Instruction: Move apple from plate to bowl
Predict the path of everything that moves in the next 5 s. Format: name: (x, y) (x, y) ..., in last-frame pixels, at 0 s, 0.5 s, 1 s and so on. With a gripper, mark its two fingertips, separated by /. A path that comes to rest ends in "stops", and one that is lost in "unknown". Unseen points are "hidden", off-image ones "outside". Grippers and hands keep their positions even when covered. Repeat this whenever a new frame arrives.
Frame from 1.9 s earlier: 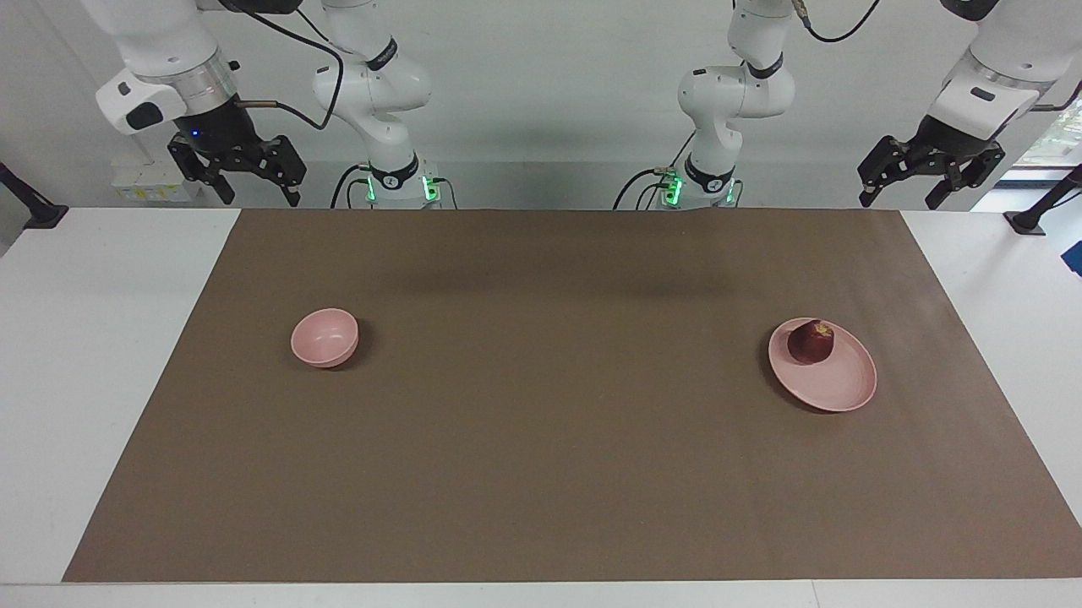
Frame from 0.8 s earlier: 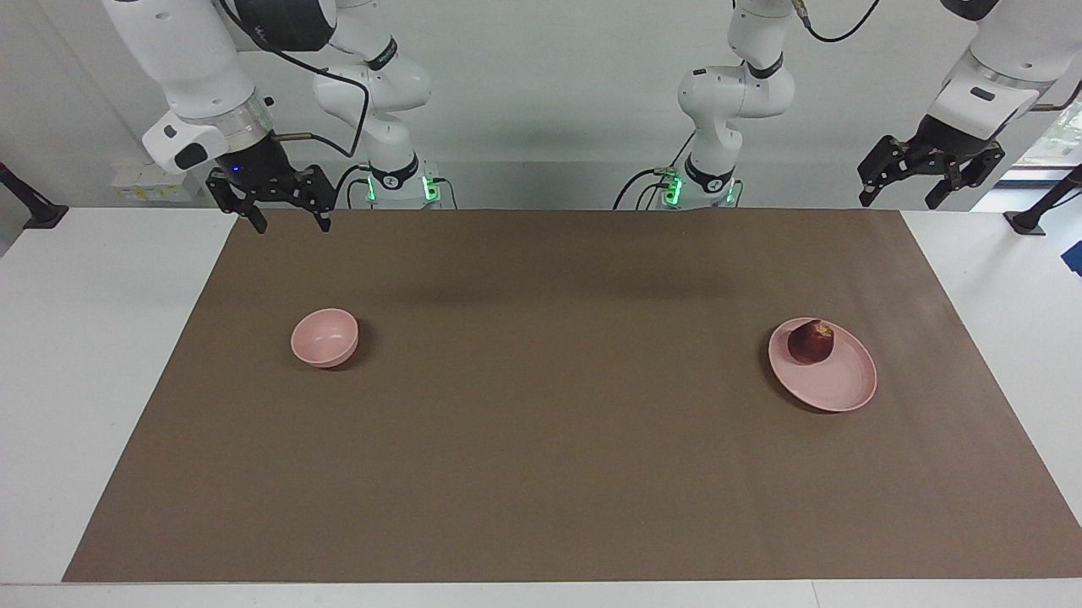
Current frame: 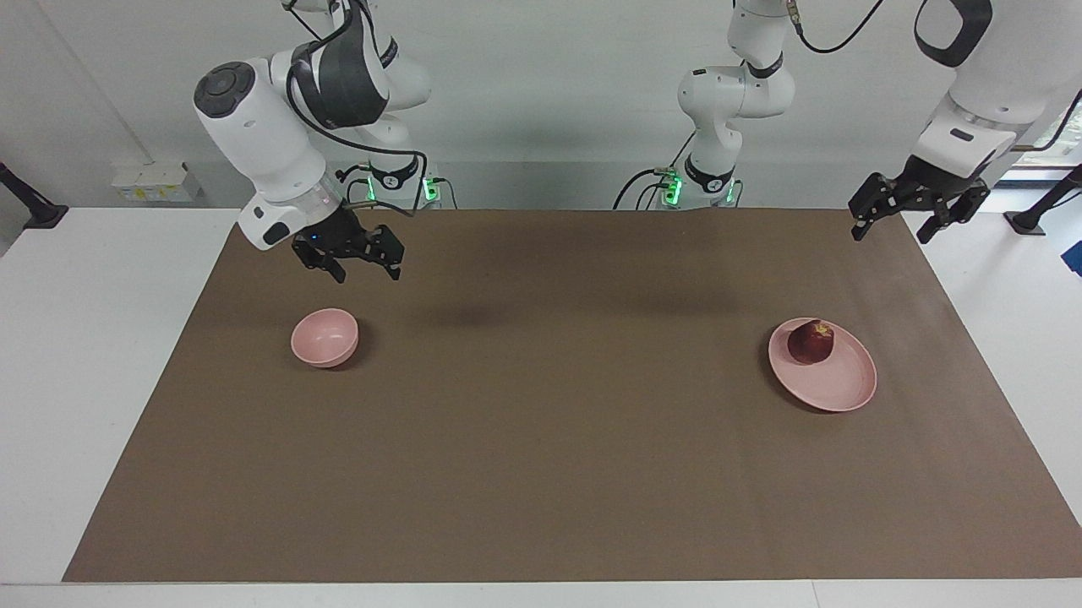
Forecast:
dark red apple: (811, 341) (811, 341) (811, 341) (811, 343) (817, 344) (801, 340) (740, 336) (675, 311) (633, 293) (608, 286) (599, 284)
robot's left gripper: (859, 239)/(919, 241) (823, 299)/(877, 302) (798, 331)/(847, 334) (792, 342)/(840, 346) (799, 343)/(832, 347) (803, 336)/(837, 341) (728, 331)/(756, 341) (668, 302)/(689, 318) (622, 278)/(642, 299) (598, 273)/(619, 293) (591, 270)/(612, 290)
robot's right gripper: (347, 279)/(397, 276) (408, 305)/(453, 306) (476, 301)/(517, 308) (502, 292)/(538, 303) (517, 294)/(551, 307) (532, 290)/(560, 306) (560, 280)/(564, 316) (591, 283)/(587, 324) (603, 282)/(599, 322) stops

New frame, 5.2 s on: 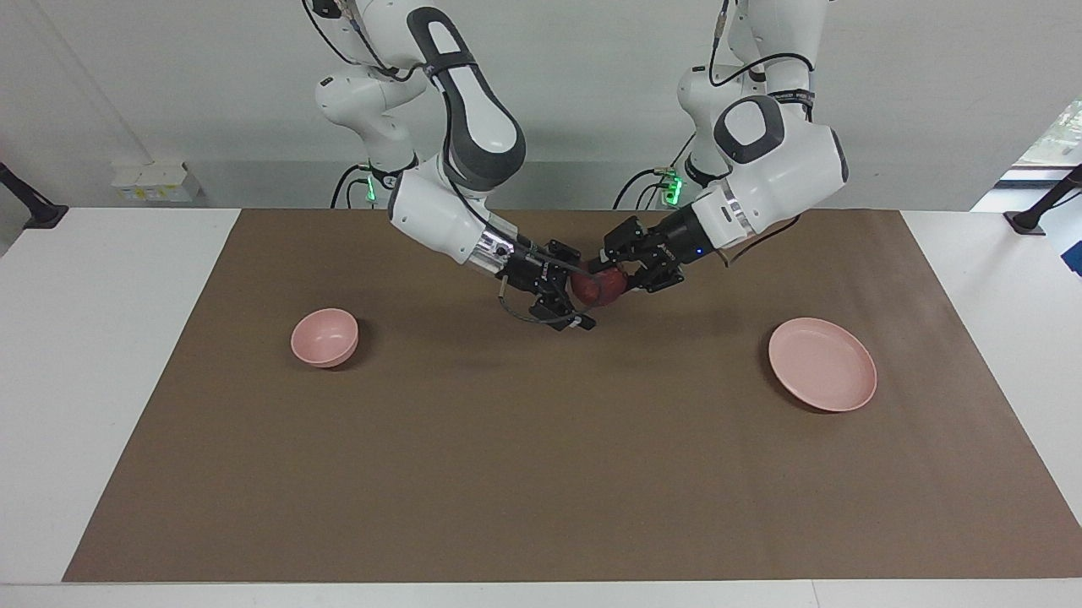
dark red apple: (598, 284) (602, 285) (600, 286) (600, 287) (599, 288) (594, 294) (575, 309) (517, 330) (427, 337) (347, 329) (315, 334)
robot's left gripper: (591, 271)/(613, 291) (594, 274)/(616, 294) (587, 276)/(610, 294) (587, 277)/(610, 295) (587, 278)/(610, 294) (588, 275)/(614, 293) (591, 265)/(626, 287) (637, 292)/(683, 308) (722, 303)/(774, 308) (799, 249)/(862, 253) (830, 223)/(895, 226)
robot's right gripper: (598, 283)/(594, 323) (596, 278)/(592, 318) (605, 268)/(603, 304) (606, 270)/(604, 303) (606, 272)/(605, 302) (604, 275)/(603, 305) (588, 292)/(591, 318) (523, 328)/(534, 348) (421, 327)/(448, 340) (327, 321)/(360, 330) (305, 328)/(337, 335)

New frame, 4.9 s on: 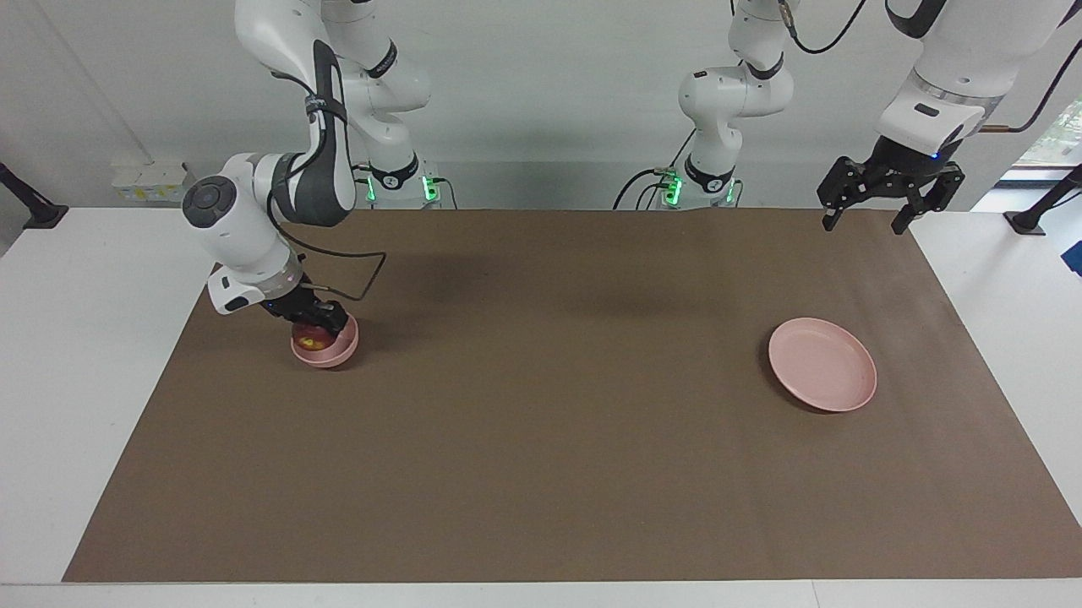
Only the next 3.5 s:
robot's left gripper: (831, 226)/(896, 229) (840, 219)/(905, 222) (847, 218)/(911, 221) (844, 216)/(907, 218) (839, 214)/(903, 217) (838, 211)/(903, 216) (841, 201)/(906, 207) (843, 200)/(908, 205)
robot's right gripper: (305, 326)/(337, 333) (308, 330)/(339, 337) (311, 336)/(346, 344) (305, 328)/(349, 338) (263, 258)/(316, 266) (223, 190)/(280, 197) stops

